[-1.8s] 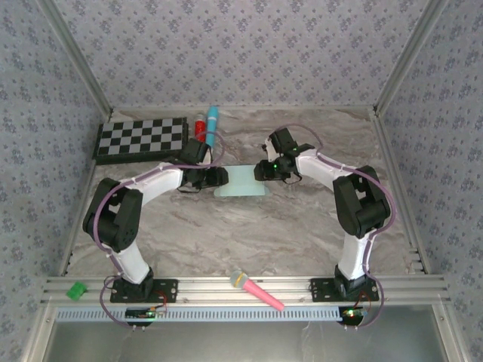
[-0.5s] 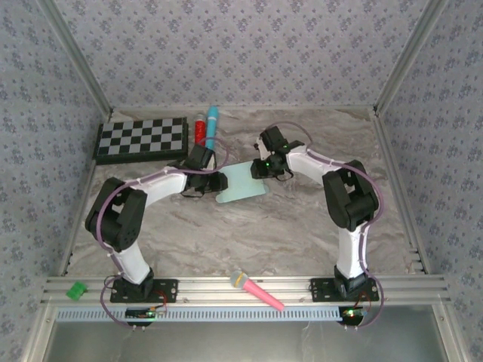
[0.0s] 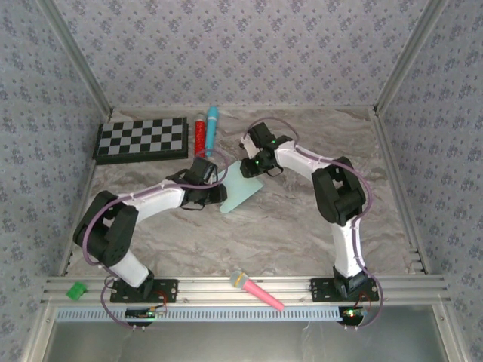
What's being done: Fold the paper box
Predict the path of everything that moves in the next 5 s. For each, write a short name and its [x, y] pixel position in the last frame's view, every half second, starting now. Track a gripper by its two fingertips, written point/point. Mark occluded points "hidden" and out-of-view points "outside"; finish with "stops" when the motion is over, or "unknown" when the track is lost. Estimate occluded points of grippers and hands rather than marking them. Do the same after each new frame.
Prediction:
mint green paper box: [237, 186] [234, 190] [233, 190] [233, 190] [235, 192] [243, 194] [244, 194] [244, 194] [244, 193] [245, 191] [248, 186]
robot's left gripper: [214, 197]/[223, 196] [213, 204]/[226, 202] [204, 181]/[224, 180] [207, 177]/[227, 179] [216, 186]/[231, 187] [224, 193]/[236, 192] [223, 192]/[234, 192] [224, 191]/[231, 191] [223, 190]/[231, 190] [225, 189]/[233, 188] [230, 188]/[239, 186]
robot's right gripper: [245, 174]/[250, 172] [243, 175]/[251, 172] [257, 167]/[266, 165] [271, 186]/[281, 186] [270, 191]/[280, 192] [262, 190]/[273, 191] [256, 190]/[267, 193] [255, 192]/[265, 196] [250, 191]/[259, 195] [249, 185]/[257, 189] [251, 178]/[260, 180]

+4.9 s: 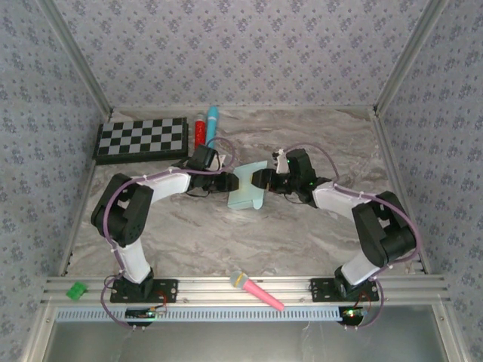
robot's left gripper: [229, 187]/[238, 186] [231, 190]/[240, 189] [223, 189]/[233, 188] [219, 186]/[229, 185] [226, 178]/[236, 177] [225, 179]/[235, 178] [224, 178]/[234, 177] [224, 178]/[234, 177] [224, 176]/[233, 175] [225, 174]/[235, 174] [234, 171]/[244, 170]
robot's right gripper: [251, 179]/[260, 182] [244, 175]/[254, 176] [238, 173]/[248, 174] [251, 168]/[262, 169] [245, 175]/[255, 177] [243, 177]/[252, 179] [243, 177]/[252, 179] [243, 176]/[252, 178] [249, 174]/[259, 177] [266, 194]/[275, 196] [249, 207]/[257, 208]

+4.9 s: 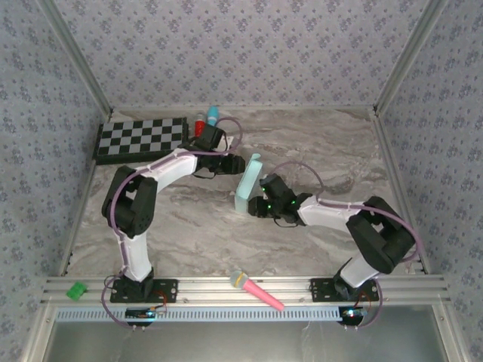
robot's left gripper: [234, 170]/[243, 169] [227, 170]/[238, 170] [217, 154]/[242, 160] [237, 164]/[257, 177] [239, 173]/[253, 185] [242, 174]/[251, 186] [243, 173]/[249, 185] [247, 181]/[248, 194] [247, 179]/[247, 198] [241, 162]/[246, 186] [192, 157]/[213, 166]
robot's right gripper: [252, 207]/[259, 207] [247, 205]/[254, 206] [275, 192]/[284, 194] [300, 190]/[309, 193] [301, 192]/[310, 195] [301, 192]/[310, 195] [302, 194]/[310, 197] [303, 194]/[311, 197] [303, 193]/[312, 197] [298, 184]/[307, 187] [286, 174]/[295, 174]

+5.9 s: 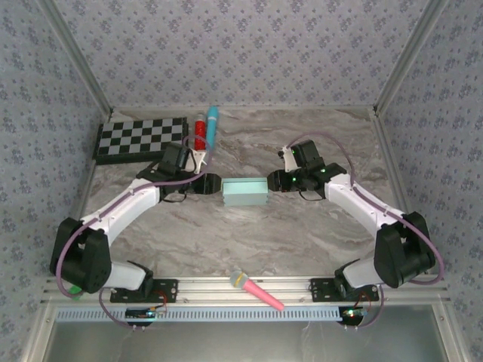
robot's left gripper: [207, 184]/[220, 184] [215, 182]/[223, 183] [216, 182]/[224, 183] [217, 184]/[225, 185] stops
robot's right gripper: [270, 183]/[278, 183] [270, 182]/[277, 181] [269, 182]/[276, 182] [269, 184]/[276, 183] [268, 184]/[273, 184] stops

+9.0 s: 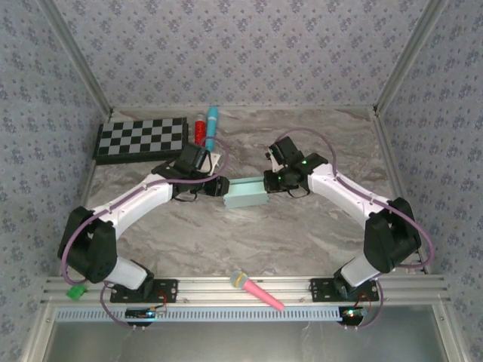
robot's left gripper: [216, 185]/[226, 187] [218, 184]/[225, 185] [220, 185]/[224, 186] [220, 186]/[223, 186] [220, 188]/[223, 189] [220, 190]/[223, 191] [219, 192]/[223, 193] [216, 194]/[223, 195] [214, 186]/[224, 188] [212, 176]/[224, 177] [215, 179]/[226, 179]

